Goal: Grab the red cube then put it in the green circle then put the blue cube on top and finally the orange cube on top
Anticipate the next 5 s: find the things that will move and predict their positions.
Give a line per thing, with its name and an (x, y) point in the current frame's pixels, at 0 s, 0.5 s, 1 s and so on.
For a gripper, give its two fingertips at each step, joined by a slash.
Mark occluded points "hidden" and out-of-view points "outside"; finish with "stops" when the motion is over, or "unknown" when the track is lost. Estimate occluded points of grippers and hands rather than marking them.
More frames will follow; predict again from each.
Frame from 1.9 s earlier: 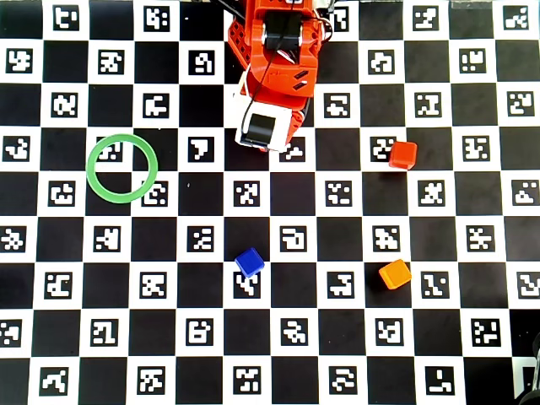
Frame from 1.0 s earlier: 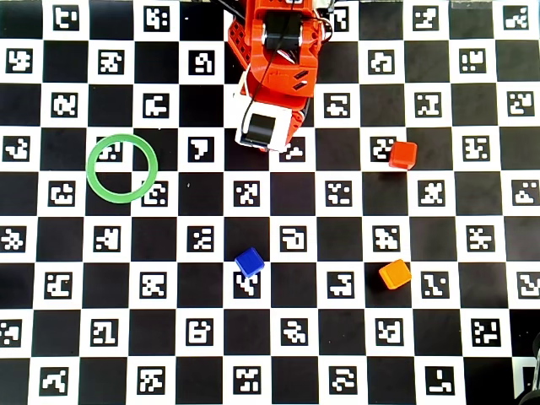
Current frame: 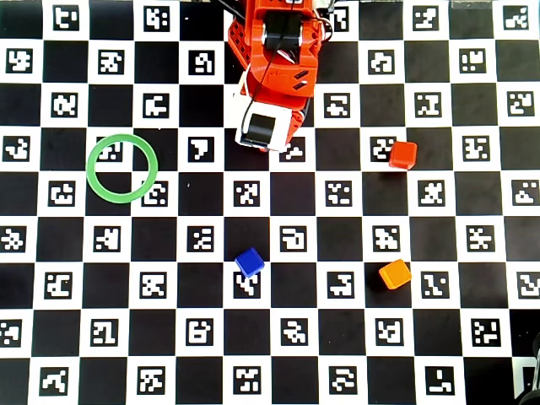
red robot gripper: (263, 150)/(268, 150) (263, 150)/(268, 150) (264, 145)/(272, 149) (276, 135)/(289, 145) (307, 123)/(329, 138) (353, 120)/(385, 132) (385, 124)/(424, 132) (391, 137)/(431, 145) (389, 144)/(428, 154) (389, 148)/(426, 157) (389, 150)/(422, 159)

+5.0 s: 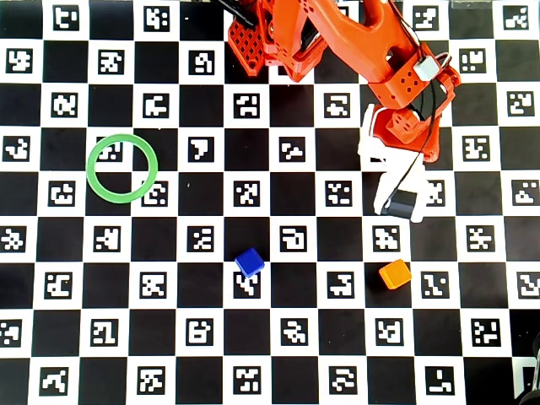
red cube: hidden hidden hidden hidden hidden hidden (166, 159) (154, 159) (134, 160) (118, 161) (119, 164)
red robot gripper: (389, 150)/(422, 159) (391, 152)/(415, 158) (391, 152)/(415, 158) (371, 152)/(394, 162) (351, 153)/(374, 166) (273, 150)/(288, 169) (196, 146)/(202, 171) (153, 146)/(155, 172) (132, 146)/(134, 173) (117, 147)/(118, 174) (119, 151)/(119, 176)

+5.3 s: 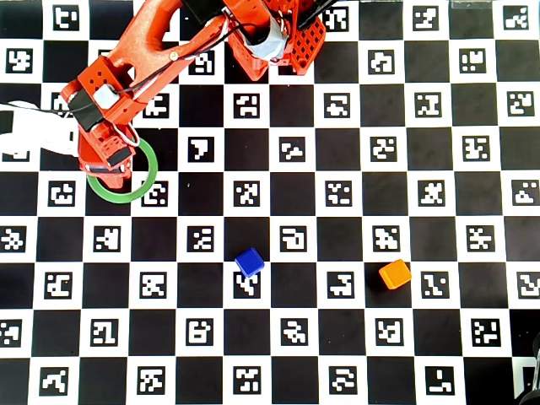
red robot gripper: (120, 153)/(120, 178) (120, 153)/(120, 178) (122, 152)/(122, 190) (120, 151)/(119, 198) (111, 150)/(106, 201) (137, 163)/(126, 220) (188, 194)/(167, 250) (214, 209)/(188, 262) (234, 220)/(203, 269) (253, 231)/(219, 276) (258, 238)/(223, 281)

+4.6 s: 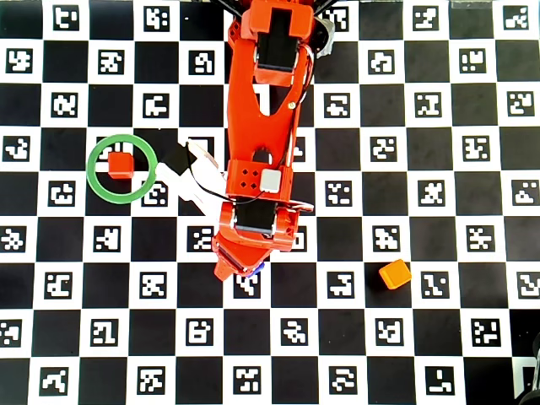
blue cube: (249, 262) hidden hidden hidden hidden hidden hidden hidden hidden (140, 173) (128, 156)
red robot gripper: (257, 233)/(222, 278) (258, 240)/(224, 281) (258, 247)/(226, 284) (258, 251)/(229, 283) (257, 251)/(237, 276) (256, 251)/(240, 272) (256, 244)/(240, 263) (232, 215)/(218, 237) (192, 190)/(180, 214) (151, 165)/(143, 191) (130, 144)/(125, 170)

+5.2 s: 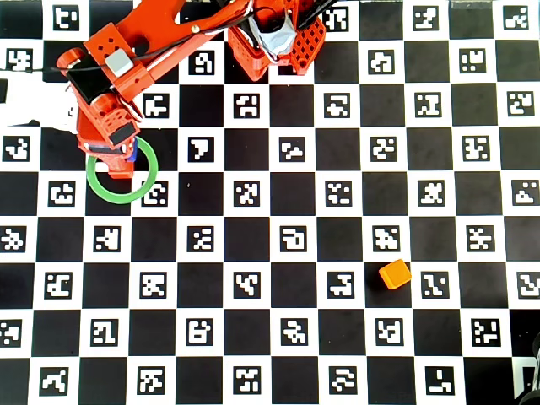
blue cube: (124, 150) (121, 155) (119, 158) stops
red robot gripper: (126, 138)/(121, 164) (121, 143)/(118, 169) (119, 146)/(117, 172) (120, 147)/(118, 172) (120, 146)/(117, 179) (119, 145)/(115, 193) (118, 143)/(113, 205) (118, 142)/(111, 206) (131, 148)/(119, 213) (192, 165)/(174, 229) (286, 184)/(262, 246)

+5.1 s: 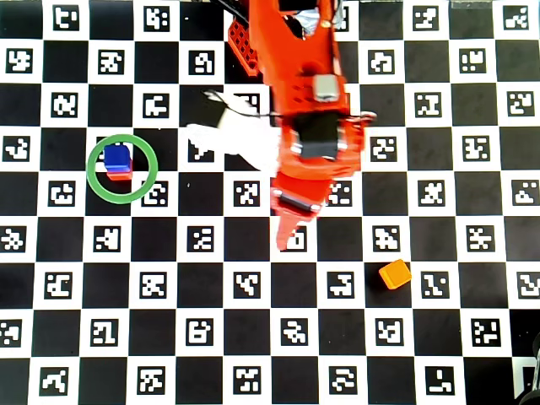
red robot gripper: (305, 187)/(281, 249) (366, 212)/(332, 267) (407, 240)/(371, 290) (417, 246)/(381, 290) (416, 254)/(378, 292) (411, 260)/(374, 294) (408, 264)/(374, 290) (407, 266)/(382, 284) (406, 267)/(384, 283) (400, 258)/(380, 276) (345, 221)/(336, 247)

